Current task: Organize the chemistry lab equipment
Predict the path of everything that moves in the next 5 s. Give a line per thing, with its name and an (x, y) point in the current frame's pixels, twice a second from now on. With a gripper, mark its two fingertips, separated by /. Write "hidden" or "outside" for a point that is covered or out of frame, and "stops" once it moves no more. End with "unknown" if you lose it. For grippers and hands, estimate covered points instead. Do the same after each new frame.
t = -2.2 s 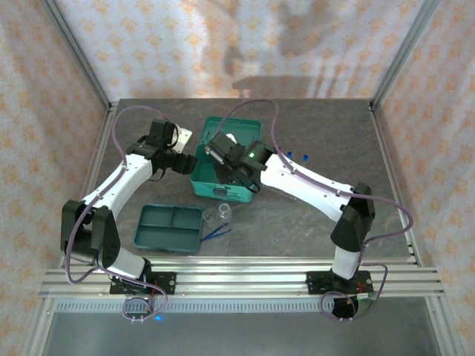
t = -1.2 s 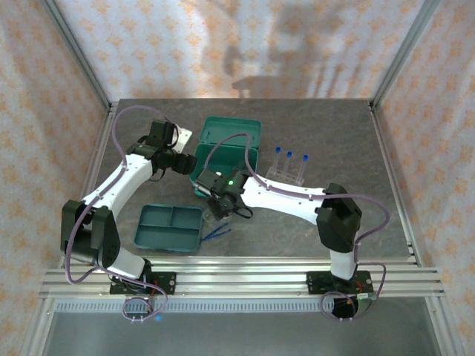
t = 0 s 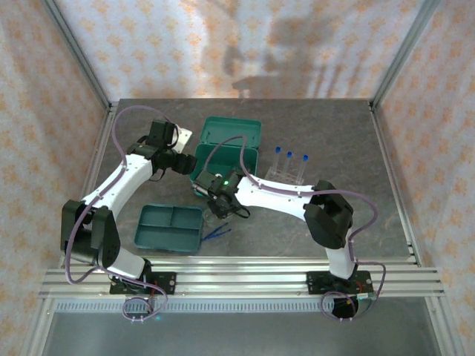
small glass bottle: (225, 213) (232, 209) (229, 186) (227, 169) (226, 165) (226, 164) (226, 165) (226, 165) (226, 165) hidden (226, 165)
robot's right gripper: (222, 211)/(231, 206) (228, 206)/(237, 201) (229, 187)/(240, 182) (223, 160)/(234, 155) (221, 159)/(230, 156) (222, 162)/(230, 159) (223, 165)/(231, 161) (222, 166)/(234, 161) (214, 159)/(228, 153) (208, 196)/(221, 187) (206, 214)/(219, 205)

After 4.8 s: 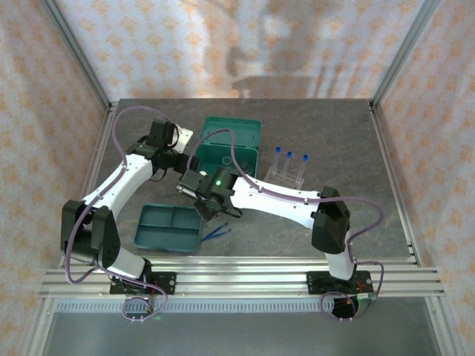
small clear beaker: (211, 217) (211, 217) (211, 217) (211, 217) (210, 218) (209, 216) (207, 201) (208, 177) (210, 166) stops
robot's left gripper: (177, 156)/(194, 163) (177, 156)/(194, 163) (177, 156)/(194, 163) (177, 156)/(194, 163) (177, 156)/(195, 163) (177, 156)/(195, 163) (176, 152)/(194, 159) (157, 147)/(177, 151) (158, 150)/(177, 154) (160, 152)/(179, 156) (162, 153)/(180, 157)
robot's right gripper: (207, 211)/(220, 202) (206, 220)/(219, 211) (206, 221)/(219, 211) (205, 218)/(218, 209) (206, 218)/(217, 210) (206, 215)/(217, 207) (198, 197)/(210, 188) (206, 167)/(218, 161) (208, 163)/(219, 158) (204, 167)/(215, 162) (205, 169)/(216, 164)

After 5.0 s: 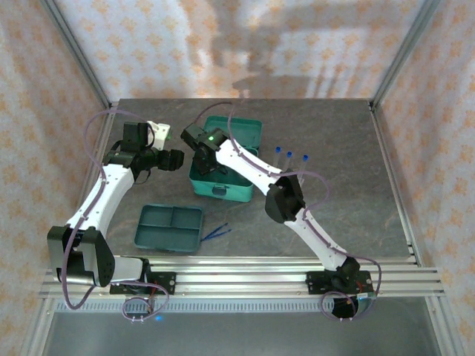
blue tweezers: (216, 233) (216, 233) (216, 233) (216, 233) (216, 233) (216, 233) (216, 233) (217, 234) (219, 233) (212, 228) (197, 224)
robot's left gripper: (162, 153)/(180, 157) (162, 153)/(180, 157) (161, 152)/(180, 157) (160, 154)/(179, 159) (160, 155)/(179, 160) (160, 155)/(179, 160) (160, 155)/(179, 161) (160, 157)/(179, 162) (160, 157)/(179, 162) (160, 157)/(179, 162) (148, 155)/(168, 159)
robot's right gripper: (205, 169)/(216, 164) (202, 169)/(216, 162) (199, 157)/(214, 148) (220, 214)/(230, 198) (219, 232)/(223, 215) (216, 236)/(219, 219) (217, 238)/(219, 223) (216, 237)/(217, 227) (217, 235)/(219, 229) (221, 228)/(222, 224) (191, 218)/(192, 213)

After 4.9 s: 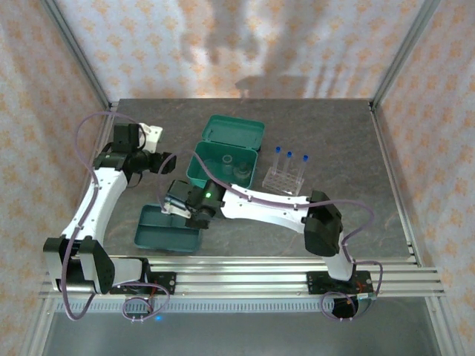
blue tweezers: (200, 222) (183, 233) (181, 238) stops
robot's left gripper: (153, 156)/(173, 160) (127, 159)/(148, 160) (118, 172)/(139, 172) (115, 176)/(136, 175) (118, 180)/(139, 183) (137, 195)/(150, 209) (158, 216)/(161, 235) (161, 215)/(163, 233) (162, 215)/(163, 229) (164, 219)/(164, 227) (166, 225)/(166, 227)
robot's right gripper: (197, 217)/(198, 212) (178, 232)/(179, 227) (178, 241)/(179, 237) (178, 244)/(179, 236) (183, 235)/(186, 224) (201, 194)/(211, 185) (232, 169)/(244, 165) (236, 171)/(247, 168) stops

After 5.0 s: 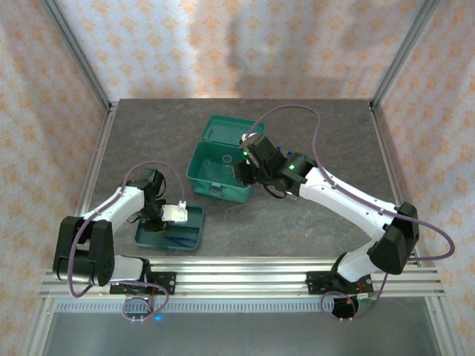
blue tweezers: (180, 240) (182, 235) (185, 226) (200, 195) (221, 174) (231, 173) (232, 177) (233, 180) (234, 183) (237, 185) (242, 185)
teal divided tray: (170, 226) (170, 222) (171, 213) (185, 179) (209, 159) (220, 157) (222, 162) (223, 165) (224, 168) (224, 172) (226, 174)
green box with hinged lid: (226, 159) (226, 159) (226, 159) (226, 159) (226, 159) (226, 159) (227, 159) (227, 160) (227, 161) (225, 165) (222, 168)
robot's left gripper: (166, 225)/(166, 227) (166, 228)/(166, 228) (166, 215)/(166, 215) (178, 181)/(178, 181) (206, 155)/(206, 155) (218, 154)/(218, 154) (219, 157)/(219, 157) (218, 164)/(218, 164) (218, 168)/(218, 168) (219, 171)/(219, 171) (220, 177)/(220, 177)
robot's right gripper: (239, 170)/(247, 168) (239, 170)/(247, 168) (241, 168)/(250, 166) (254, 158)/(263, 158) (266, 157)/(275, 158) (268, 160)/(277, 161) (270, 160)/(279, 160) (273, 161)/(282, 161) (273, 161)/(283, 162) stops

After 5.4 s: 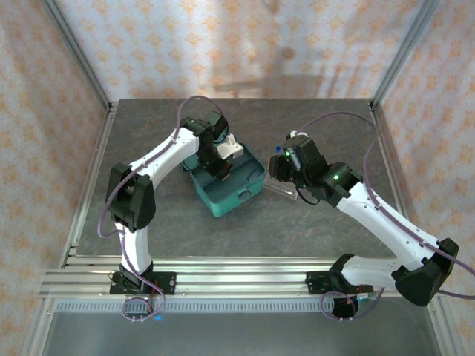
robot's left gripper: (225, 177)/(225, 177) (221, 174)/(226, 177) (214, 166)/(221, 171) (174, 142)/(185, 146) (149, 145)/(166, 144) (157, 158)/(171, 155) (164, 165)/(176, 160) (170, 162)/(181, 157) (162, 142)/(175, 140) (187, 146)/(199, 150) (203, 153)/(215, 159)
robot's right gripper: (274, 163)/(285, 164) (271, 164)/(284, 166) (264, 173)/(277, 175) (252, 174)/(268, 179) (247, 174)/(263, 180) (246, 176)/(262, 182) (246, 177)/(262, 183) (243, 175)/(259, 180) (242, 173)/(257, 177) (238, 170)/(254, 174) (257, 171)/(271, 176)

